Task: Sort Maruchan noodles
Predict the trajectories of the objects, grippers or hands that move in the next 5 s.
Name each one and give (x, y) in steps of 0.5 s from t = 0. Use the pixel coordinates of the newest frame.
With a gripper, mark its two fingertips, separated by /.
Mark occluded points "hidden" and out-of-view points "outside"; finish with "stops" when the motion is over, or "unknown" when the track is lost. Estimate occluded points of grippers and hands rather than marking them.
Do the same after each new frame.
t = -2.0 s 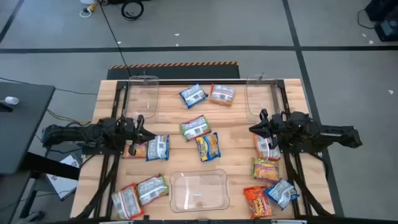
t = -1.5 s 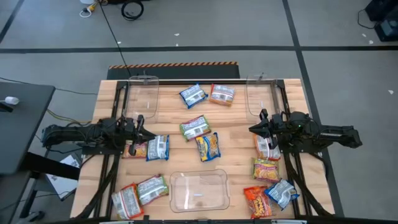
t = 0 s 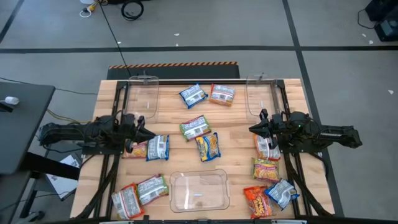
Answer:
blue and yellow noodle packet: (208, 147) (208, 147) (208, 147) (208, 147) (208, 147) (209, 147) (211, 148) (212, 148) (215, 147) (215, 144) (201, 163)
robot's left gripper: (157, 135)/(156, 137) (169, 115)/(169, 115) (195, 132)/(196, 132) (199, 153)/(203, 153) (195, 151)/(203, 150) (198, 150)/(204, 147) (198, 145)/(204, 142) (202, 152)/(207, 149) (206, 152)/(210, 150) (209, 146)/(209, 146) (198, 155)/(198, 155)
robot's right gripper: (249, 129)/(249, 128) (249, 128)/(249, 126) (252, 123)/(251, 122) (247, 123)/(247, 122) (246, 128)/(245, 124) (247, 130)/(245, 126) (246, 127)/(245, 123) (245, 125)/(245, 121) stops

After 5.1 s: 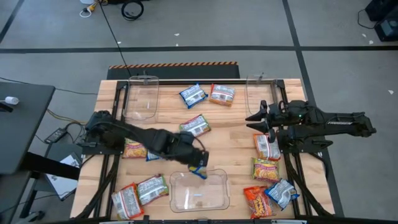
blue and yellow noodle packet: (198, 167) (186, 197) hidden hidden hidden (177, 192) stops
robot's left gripper: (195, 159)/(196, 159) (185, 189)/(185, 189) (177, 186)/(178, 187) (176, 191)/(178, 192) (164, 169)/(169, 171) (160, 151)/(167, 153) (162, 146)/(169, 146) (160, 145)/(165, 146) (161, 144)/(161, 144) (167, 144)/(170, 145) (156, 145)/(164, 145)
robot's right gripper: (246, 125)/(245, 119) (251, 135)/(248, 129) (251, 149)/(247, 143) (249, 152)/(246, 147) (249, 139)/(246, 133) (247, 133)/(245, 126) (244, 135)/(243, 127) (243, 132)/(242, 123) stops

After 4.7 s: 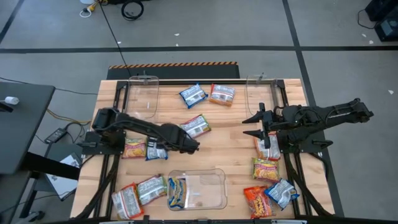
blue and yellow noodle packet: (157, 147) (157, 147) (157, 147) (178, 138) (200, 127) (218, 116) (221, 108) (220, 109) (221, 109) (222, 115) (225, 124)
robot's left gripper: (161, 144)/(168, 144) (156, 145)/(165, 145) (160, 146)/(163, 146) (180, 137)/(180, 137) (200, 126)/(200, 126) (212, 120)/(212, 120) (215, 110)/(215, 110) (211, 113)/(211, 113) (215, 111)/(215, 111) (217, 109)/(217, 110) (195, 115)/(197, 123)
robot's right gripper: (243, 132)/(242, 123) (242, 132)/(241, 123) (241, 132)/(240, 122) (242, 130)/(241, 121) (240, 129)/(238, 120) (244, 132)/(233, 118) (232, 128)/(220, 116) (234, 122)/(220, 107) (236, 119)/(225, 104) (229, 118)/(224, 109) (229, 126)/(228, 117)

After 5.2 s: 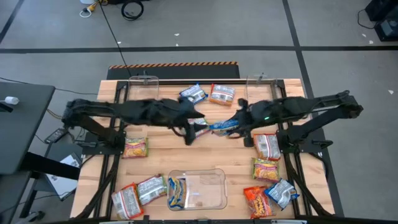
blue and yellow noodle packet: (226, 127) (224, 130) (222, 131) (216, 144) (210, 160) (203, 187) (202, 200) (199, 197) (189, 186) (187, 186) (186, 191)
robot's left gripper: (206, 116)/(209, 126) (224, 122)/(228, 134) (226, 125)/(228, 136) (223, 128)/(224, 132) (208, 143)/(209, 144) (199, 187)/(200, 188) (201, 204)/(201, 204) (194, 191)/(195, 192) (189, 186)/(189, 186) (182, 188)/(185, 188) (178, 191)/(184, 193)
robot's right gripper: (226, 131)/(226, 123) (227, 134)/(226, 126) (226, 134)/(225, 127) (227, 130)/(226, 120) (247, 118)/(247, 103) (250, 123)/(250, 109) (247, 136)/(246, 122) (248, 143)/(248, 129) (251, 149)/(251, 135) (253, 152)/(252, 138) (255, 154)/(253, 141)

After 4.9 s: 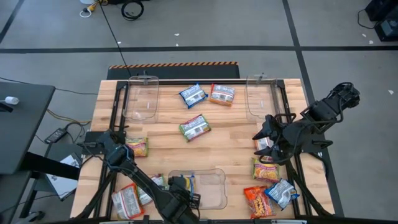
blue and yellow noodle packet: (193, 95) (193, 95) (193, 95) (193, 95) (193, 95) (193, 94) (193, 96) (197, 104) (201, 111) stops
robot's left gripper: (178, 191)/(184, 192) (185, 172)/(191, 175) (201, 115)/(206, 120) (198, 99)/(203, 105) (192, 101)/(196, 108) (187, 102)/(190, 107) (188, 108)/(188, 108) (197, 111)/(197, 111) (196, 110)/(197, 112) (185, 111)/(183, 117) (193, 110)/(191, 116)
robot's right gripper: (254, 154)/(253, 140) (255, 154)/(253, 139) (258, 144)/(256, 130) (260, 140)/(258, 126) (251, 129)/(253, 116) (244, 130)/(248, 117) (243, 129)/(247, 117) (242, 127)/(246, 115) (243, 127)/(247, 115) (245, 133)/(249, 122) (244, 134)/(250, 124)

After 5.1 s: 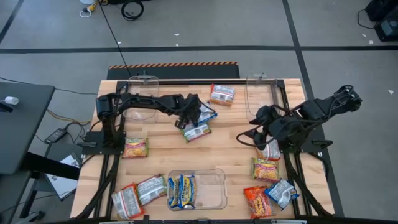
blue and yellow noodle packet: (203, 113) (206, 111) (210, 106) (212, 105) (218, 119) (218, 131) (221, 128) (232, 108) (237, 98) (230, 99) (227, 98)
robot's left gripper: (194, 110)/(191, 117) (198, 111)/(193, 118) (203, 112)/(202, 113) (203, 104)/(203, 104) (211, 122)/(211, 122) (217, 133)/(217, 133) (216, 127)/(216, 129) (198, 102)/(199, 112) (218, 96)/(219, 110) (223, 93)/(224, 106) (223, 94)/(223, 100)
robot's right gripper: (244, 133)/(250, 123) (243, 130)/(249, 120) (243, 130)/(248, 120) (245, 121)/(248, 107) (231, 127)/(230, 110) (223, 139)/(219, 125) (222, 135)/(221, 129) (233, 108)/(233, 101) (229, 106)/(229, 99) (223, 109)/(223, 102) (220, 106)/(220, 97)

